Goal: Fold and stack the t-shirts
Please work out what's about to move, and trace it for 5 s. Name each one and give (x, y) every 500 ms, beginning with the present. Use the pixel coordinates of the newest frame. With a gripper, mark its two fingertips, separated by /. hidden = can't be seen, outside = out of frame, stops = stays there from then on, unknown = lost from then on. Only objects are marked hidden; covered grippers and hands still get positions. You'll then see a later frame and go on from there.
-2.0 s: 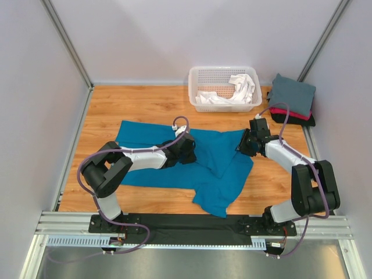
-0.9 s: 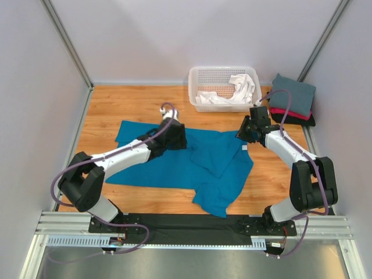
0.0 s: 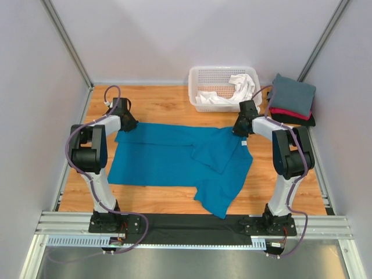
teal t-shirt: (188, 160) (189, 153) stops
robot's left gripper: (136, 127)/(136, 127) (137, 120)/(137, 120) (122, 109)/(132, 103) (110, 158)/(119, 147) (109, 184)/(118, 171) (109, 175)/(115, 166) (111, 176)/(116, 167) (113, 172)/(113, 172) stops
robot's right gripper: (235, 134)/(235, 134) (238, 126)/(238, 126) (239, 111)/(248, 115) (246, 146)/(262, 158) (240, 164)/(254, 176) (238, 162)/(252, 173) (238, 163)/(252, 175) (237, 164)/(250, 177) (231, 186)/(247, 199) (222, 200)/(235, 209) (219, 204)/(226, 209)

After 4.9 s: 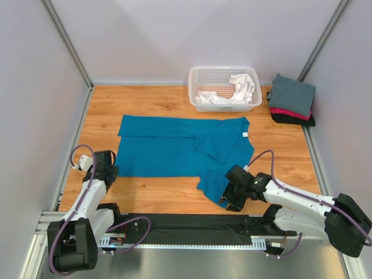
teal t-shirt: (189, 152) (189, 152) (184, 150) (181, 146) (180, 143) (180, 140) (181, 138) stops
robot's left gripper: (113, 173)/(113, 173) (113, 173)/(113, 173) (110, 176)/(110, 176) (105, 164)/(105, 164) (103, 158)/(103, 158) (103, 161)/(103, 161) (107, 148)/(107, 148) (109, 140)/(109, 140) (111, 133)/(111, 133) stops
robot's right gripper: (219, 203)/(226, 209) (223, 203)/(224, 204) (224, 182)/(224, 182) (230, 151)/(230, 151) (226, 129)/(226, 129) (233, 129)/(233, 129) (239, 121)/(239, 121) stops

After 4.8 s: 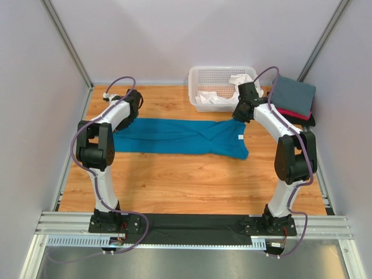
robot's left gripper: (113, 132)/(113, 132) (113, 130)/(113, 130) (114, 129)/(114, 129) (114, 130)/(114, 130) (113, 130)/(115, 129) (106, 130)/(124, 123) (141, 131)/(158, 127) (152, 134)/(168, 131) (152, 135)/(168, 131) (152, 135)/(168, 132) (147, 131)/(164, 128)
robot's right gripper: (237, 119)/(237, 119) (236, 122)/(236, 122) (234, 118)/(234, 118) (233, 115)/(233, 115) (231, 115)/(232, 116) (227, 116)/(238, 121) (222, 137)/(232, 143) (211, 129)/(221, 137) (204, 125)/(213, 135) (200, 115)/(208, 124) (202, 111)/(211, 120)

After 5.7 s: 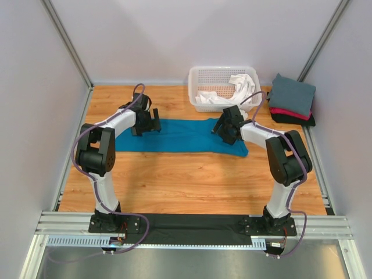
teal t-shirt: (181, 137) (168, 146) (154, 156) (145, 161) (143, 158) (143, 158) (143, 159) (143, 158) (141, 153) (141, 145) (141, 143)
robot's left gripper: (143, 135)/(160, 131) (148, 147)/(163, 142) (140, 179)/(153, 166) (133, 188)/(145, 174) (132, 175)/(148, 164) (149, 108)/(168, 110) (155, 118)/(169, 120) (157, 117)/(172, 117) (154, 109)/(167, 104) (148, 95)/(161, 90) (132, 83)/(149, 82)
robot's right gripper: (213, 133)/(223, 140) (210, 129)/(221, 136) (190, 128)/(201, 133) (155, 122)/(168, 124) (153, 106)/(168, 107) (219, 60)/(240, 65) (244, 120)/(265, 127) (250, 118)/(270, 126) (257, 108)/(277, 117) (257, 106)/(277, 115) (256, 111)/(277, 121)

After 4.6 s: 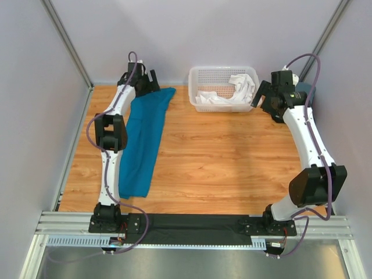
teal t-shirt: (141, 144) (141, 143) (142, 143) (145, 143) (152, 142) stops
robot's left gripper: (147, 93)/(160, 89) (133, 96)/(150, 94) (134, 139)/(151, 139) (139, 144)/(156, 145) (151, 144)/(168, 144) (139, 143)/(157, 139) (137, 182)/(148, 177) (136, 185)/(145, 181) (136, 188)/(145, 184) (142, 192)/(149, 188) (147, 193)/(147, 192)
robot's right gripper: (256, 106)/(277, 115) (255, 113)/(275, 123) (251, 121)/(270, 130) (251, 121)/(271, 130) (251, 122)/(270, 130) (218, 131)/(237, 135) (175, 177)/(187, 178) (164, 192)/(173, 192) (168, 192)/(168, 192) (172, 193)/(172, 193) (173, 193)/(173, 193)

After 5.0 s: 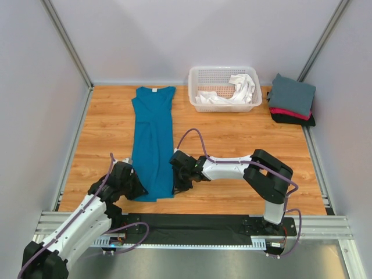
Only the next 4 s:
robot's left gripper: (147, 193)/(147, 193) (143, 190)/(143, 190) (141, 195)/(141, 195) (136, 173)/(147, 168) (150, 125)/(155, 123) (151, 129)/(154, 127) (150, 130)/(153, 128) (150, 129)/(150, 129) (146, 125)/(146, 125)

